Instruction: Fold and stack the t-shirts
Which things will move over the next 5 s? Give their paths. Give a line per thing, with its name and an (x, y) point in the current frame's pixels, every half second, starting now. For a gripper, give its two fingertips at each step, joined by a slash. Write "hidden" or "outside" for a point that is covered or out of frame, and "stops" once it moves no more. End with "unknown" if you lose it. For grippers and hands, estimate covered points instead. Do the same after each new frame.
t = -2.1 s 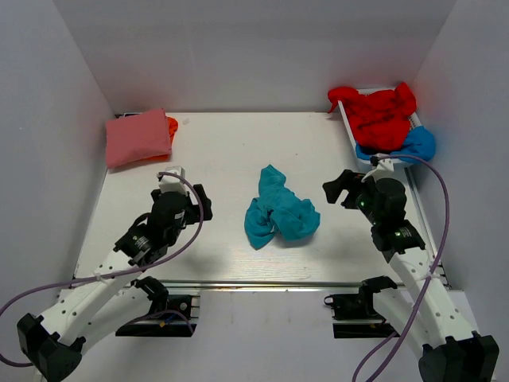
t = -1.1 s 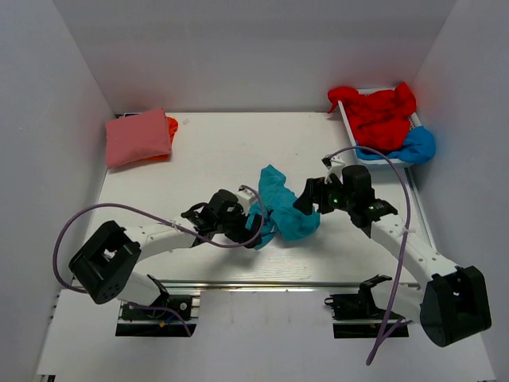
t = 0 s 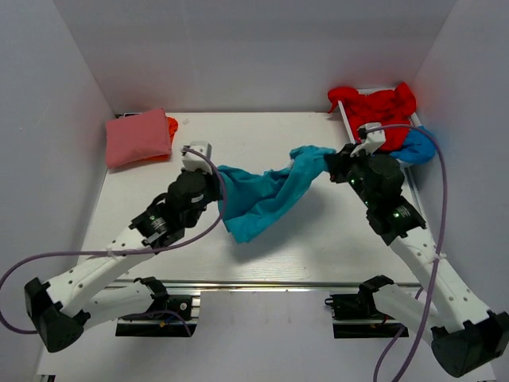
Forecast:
teal t-shirt: (267, 193) (274, 171) (267, 186) (256, 212) (250, 210) (246, 206) (246, 206) (246, 206) (246, 205) (255, 195) (286, 174)
robot's left gripper: (218, 174)/(218, 174) (155, 162)/(155, 162) (142, 156)/(142, 156) (181, 178)/(181, 178) (182, 171)/(198, 169) (190, 166)/(216, 164) (229, 220)/(251, 229) (227, 252)/(247, 261) (238, 250)/(238, 250) (229, 214)/(229, 214) (205, 157)/(205, 157)
robot's right gripper: (327, 154)/(327, 154) (383, 133)/(383, 133) (369, 130)/(369, 130) (317, 184)/(317, 184) (305, 197)/(315, 197) (310, 179)/(335, 180) (302, 179)/(322, 165) (299, 186)/(315, 169) (302, 187)/(303, 185) (316, 162)/(316, 162) (343, 128)/(343, 128)

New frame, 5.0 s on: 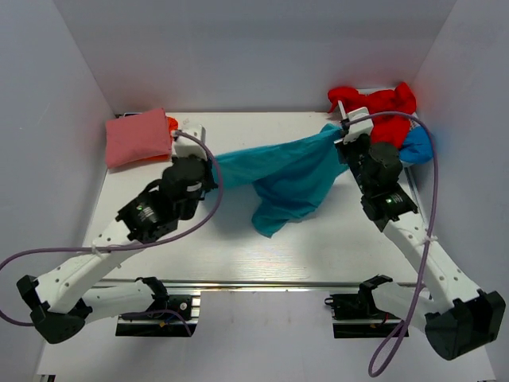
teal t-shirt: (286, 175) (276, 160) (283, 190) (287, 214) (271, 207) (269, 206) (269, 205) (265, 198) (262, 183) stops
robot's left gripper: (207, 161)/(207, 161) (162, 111)/(162, 111) (141, 121)/(141, 121) (191, 135)/(191, 135) (183, 155)/(201, 155) (186, 147)/(212, 145) (189, 185)/(214, 182) (191, 166)/(214, 162) (198, 151)/(220, 150) (174, 177)/(200, 170) (162, 238)/(184, 224)
robot's right gripper: (341, 129)/(341, 129) (383, 108)/(383, 108) (423, 134)/(423, 134) (341, 111)/(341, 111) (286, 136)/(307, 126) (296, 141)/(320, 135) (306, 179)/(330, 178) (309, 185)/(331, 187) (304, 176)/(326, 175) (297, 190)/(320, 185) (297, 233)/(318, 226)

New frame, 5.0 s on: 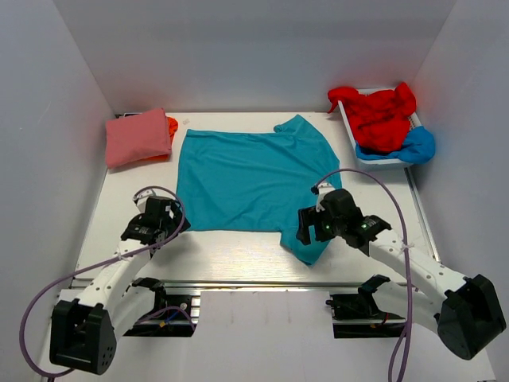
teal t-shirt: (262, 185) (262, 185) (262, 185) (261, 190) (260, 187) (259, 184) (258, 180) (258, 174) stops
robot's left gripper: (162, 238)/(184, 223) (168, 237)/(181, 227) (177, 223)/(177, 223) (176, 235)/(176, 235) (178, 241)/(178, 241) (182, 211)/(182, 211) (178, 195)/(178, 195) (176, 179)/(176, 179) (168, 174)/(186, 157) (183, 174)/(204, 163) (183, 178)/(205, 171)
robot's right gripper: (297, 235)/(319, 229) (296, 261)/(317, 254) (297, 263)/(311, 259) (314, 262)/(314, 262) (318, 258)/(318, 258) (313, 213)/(313, 213) (317, 177)/(317, 177) (313, 162)/(313, 162) (296, 152)/(317, 150) (284, 175)/(304, 173) (256, 165)/(273, 162)

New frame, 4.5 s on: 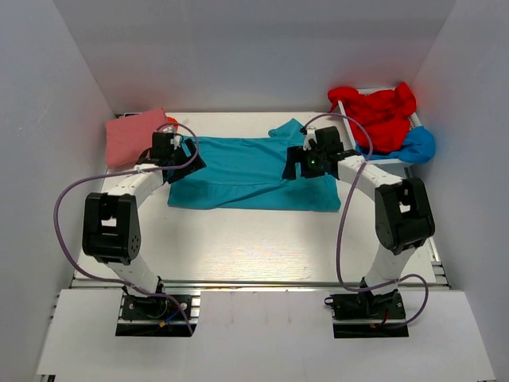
teal t-shirt: (257, 171) (257, 171) (257, 171) (257, 177) (257, 197) (259, 212) stops
robot's left gripper: (184, 175)/(205, 165) (183, 178)/(205, 171) (187, 180)/(208, 174) (193, 189)/(213, 182) (184, 225)/(205, 216) (170, 195)/(192, 184) (170, 189)/(189, 180) (175, 179)/(188, 172) (186, 174)/(186, 174) (185, 174)/(185, 174) (181, 173)/(181, 173)
robot's right gripper: (283, 176)/(302, 173) (255, 162)/(271, 159) (278, 168)/(299, 168) (302, 194)/(322, 199) (309, 222)/(329, 229) (309, 207)/(331, 210) (300, 152)/(322, 152) (295, 148)/(316, 147) (292, 150)/(309, 148) (300, 151)/(300, 151) (308, 164)/(308, 164)

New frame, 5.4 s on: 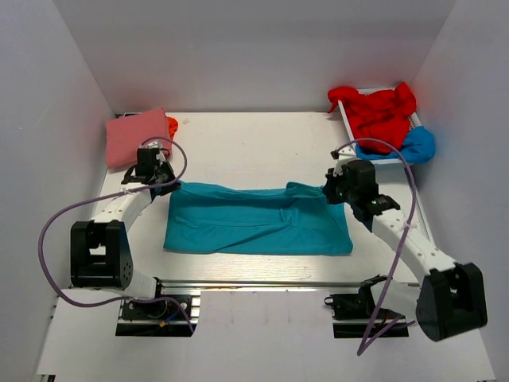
robot's left gripper: (178, 185)/(178, 185) (175, 196)/(175, 196) (158, 228)/(179, 213) (173, 206)/(193, 192) (192, 210)/(211, 200) (180, 224)/(181, 224) (167, 209)/(190, 200) (175, 207)/(189, 204) (176, 211)/(183, 209) (174, 216)/(174, 216) (168, 238)/(168, 238)
robot's right gripper: (324, 189)/(324, 189) (328, 204)/(328, 204) (313, 237)/(334, 238) (302, 225)/(321, 224) (295, 225)/(312, 224) (297, 233)/(316, 234) (296, 230)/(314, 232) (295, 228)/(314, 230) (295, 227)/(314, 230) (295, 226)/(314, 229) (294, 223)/(313, 228)

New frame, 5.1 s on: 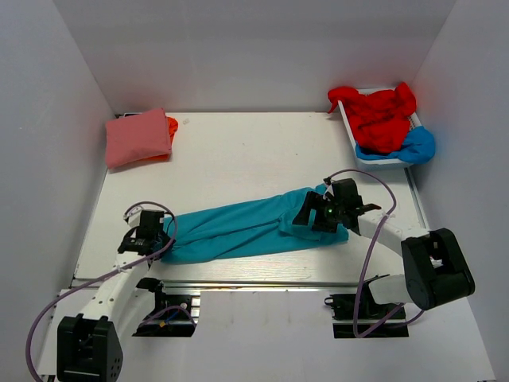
teal t-shirt: (254, 227) (260, 227) (263, 226) (260, 221) (255, 210) (256, 203) (257, 200) (259, 193) (269, 179) stops
robot's left gripper: (167, 246)/(167, 245) (152, 250)/(171, 229) (193, 211)/(212, 200) (208, 232)/(228, 225) (208, 262)/(231, 255) (200, 239)/(224, 234) (184, 231)/(210, 225) (184, 232)/(210, 226) (190, 234)/(216, 229) (177, 236)/(203, 226) (173, 242)/(198, 231)
robot's right gripper: (295, 222)/(314, 228) (301, 224)/(321, 229) (310, 219)/(333, 223) (301, 199)/(322, 205) (275, 147)/(294, 150) (271, 141)/(291, 138) (264, 189)/(287, 183) (268, 183)/(290, 181) (279, 179)/(299, 170) (247, 229)/(258, 207) (242, 253)/(248, 229)

